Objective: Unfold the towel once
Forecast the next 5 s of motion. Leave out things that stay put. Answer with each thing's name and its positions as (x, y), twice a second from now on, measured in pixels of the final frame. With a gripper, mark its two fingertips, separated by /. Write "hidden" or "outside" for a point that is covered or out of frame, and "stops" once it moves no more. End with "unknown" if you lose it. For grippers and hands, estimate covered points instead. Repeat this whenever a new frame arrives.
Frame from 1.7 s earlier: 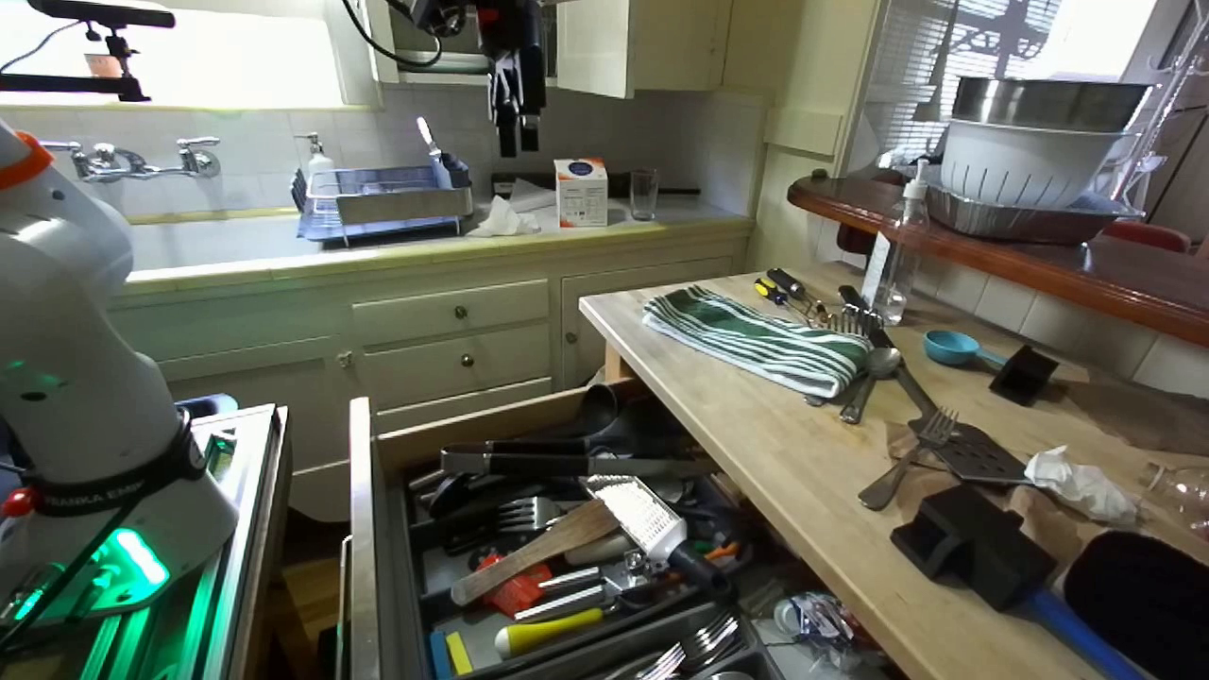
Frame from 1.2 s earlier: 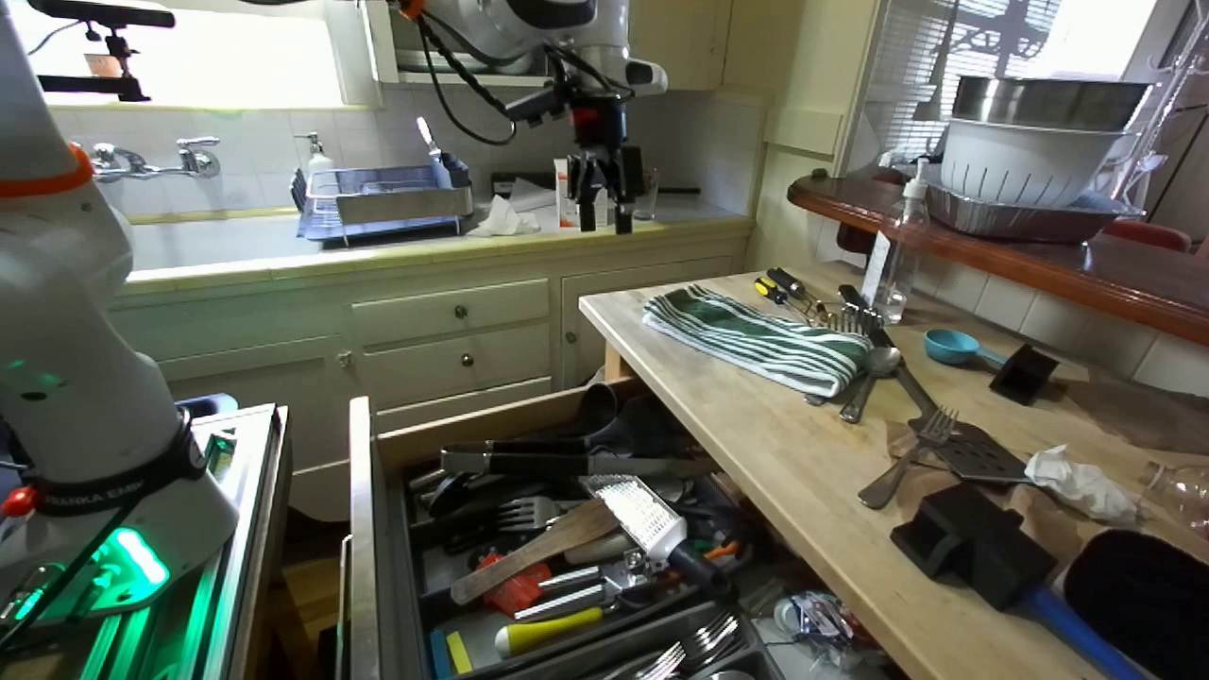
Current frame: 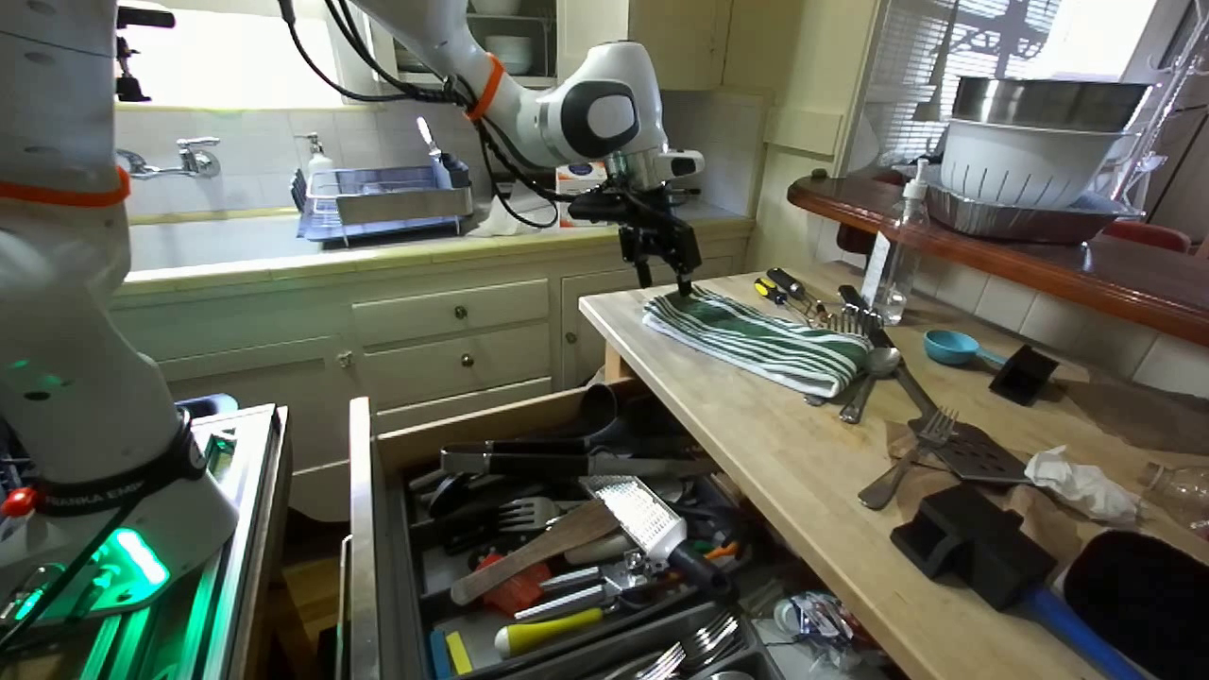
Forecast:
green and white striped towel: (759, 342) (759, 342) (758, 338) (752, 336) (751, 336) (750, 336) (750, 336) (749, 335) (734, 312) (759, 290) (801, 270)
gripper: (686, 293)/(648, 287) (685, 319)/(659, 312) (674, 302)/(666, 301) (675, 299)/(661, 297) (676, 299)/(659, 296) (672, 297)/(660, 295) (675, 295)/(653, 290) (665, 299)/(657, 297) (682, 231)/(681, 231) (764, 158)/(762, 158) (765, 159)/(763, 159)

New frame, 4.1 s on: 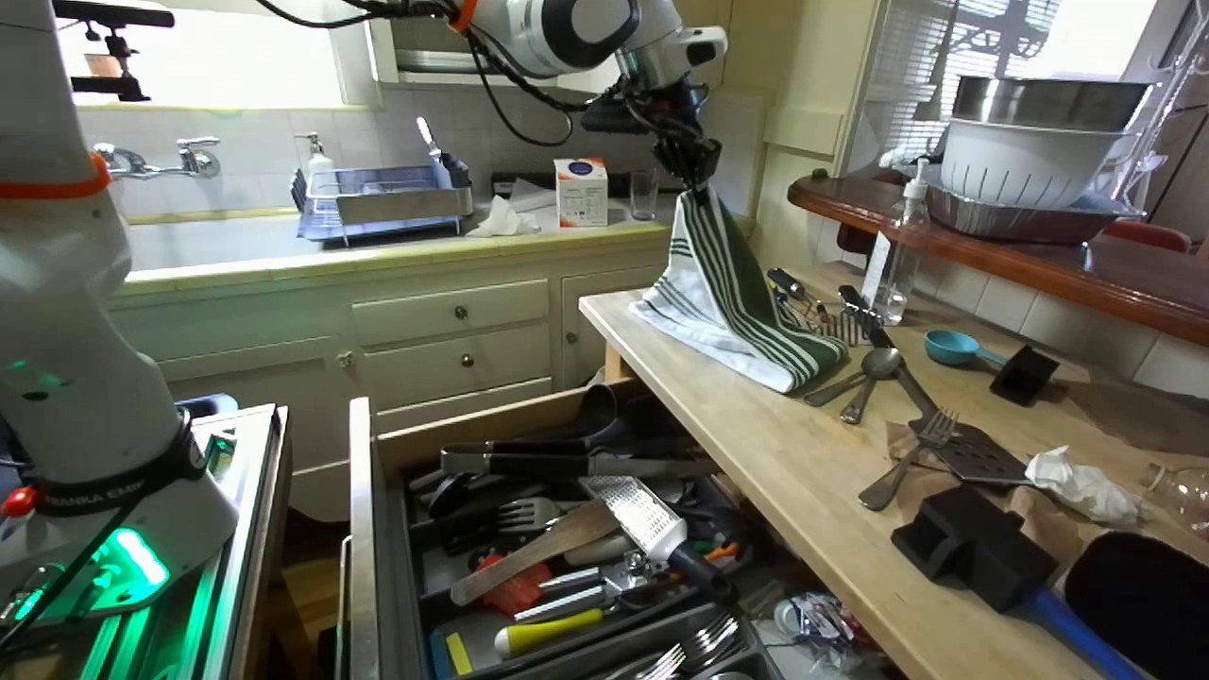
green and white striped towel: (729, 304) (770, 285) (811, 265) (872, 263) (942, 327) (989, 324) (985, 341) (981, 358) (973, 463) (992, 488) (994, 489)
gripper: (703, 203)/(702, 203) (764, 159)/(762, 159) (800, 149)/(797, 150) (1062, 104)/(1058, 105) (1105, 116)/(1100, 117) outside outside outside/(1153, 145) outside outside/(1137, 184) (986, 284)/(946, 253)

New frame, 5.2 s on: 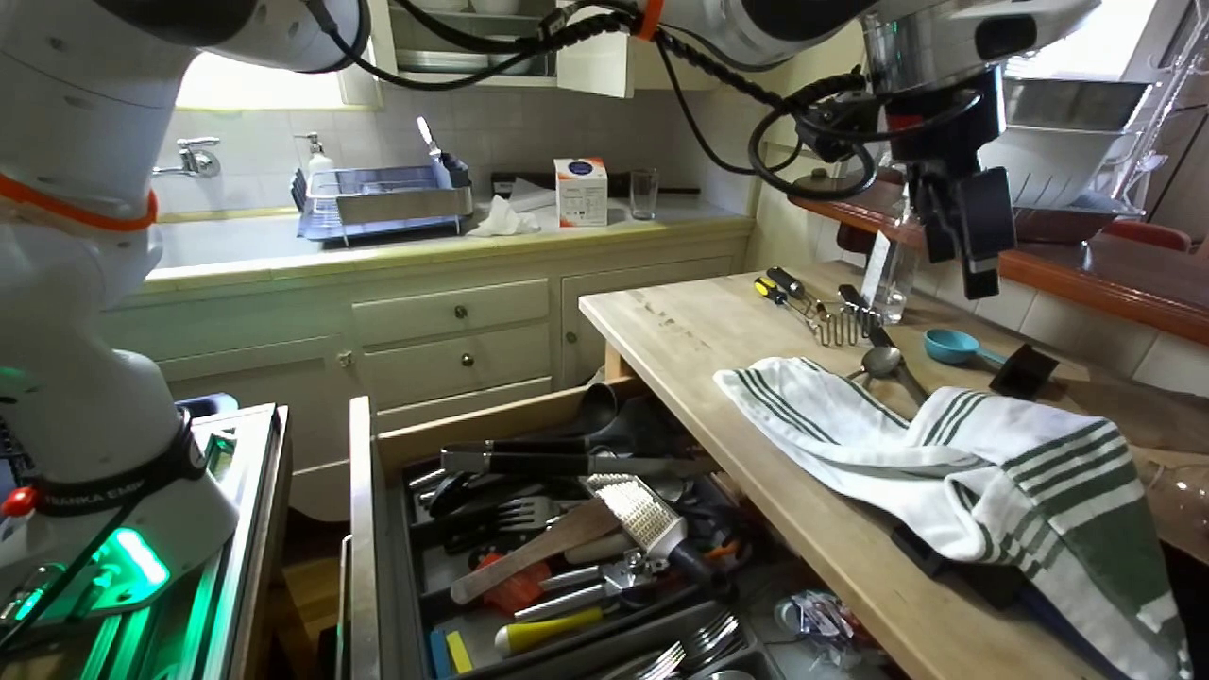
green and white striped towel: (994, 489) (994, 489) (994, 489) (994, 489) (997, 489) (1006, 484) (1028, 469) (1039, 473) (1046, 484) (1048, 489) (1044, 473)
gripper: (984, 296)/(944, 264) (981, 330)/(936, 296) (984, 437)/(928, 403) (986, 438)/(925, 411) (997, 443)/(945, 422) (1001, 433)/(987, 427) (1048, 357)/(1044, 355) (1103, 308)/(1098, 306) outside outside outside

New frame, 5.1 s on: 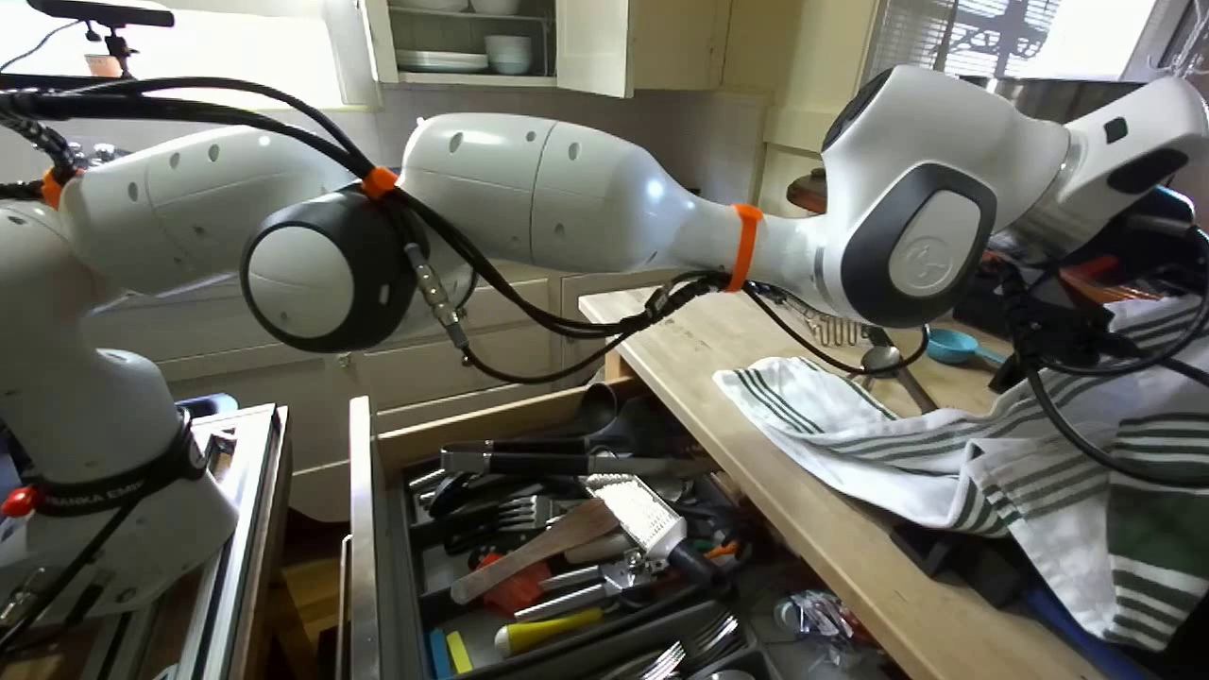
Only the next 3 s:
green and white striped towel: (1043, 467) (1036, 418) (998, 457) (995, 466) stops
gripper: outside outside/(1145, 239) outside (1147, 341)/(1114, 281) (1066, 362)/(1013, 314) (964, 298)/(905, 257) (893, 295)/(848, 265)

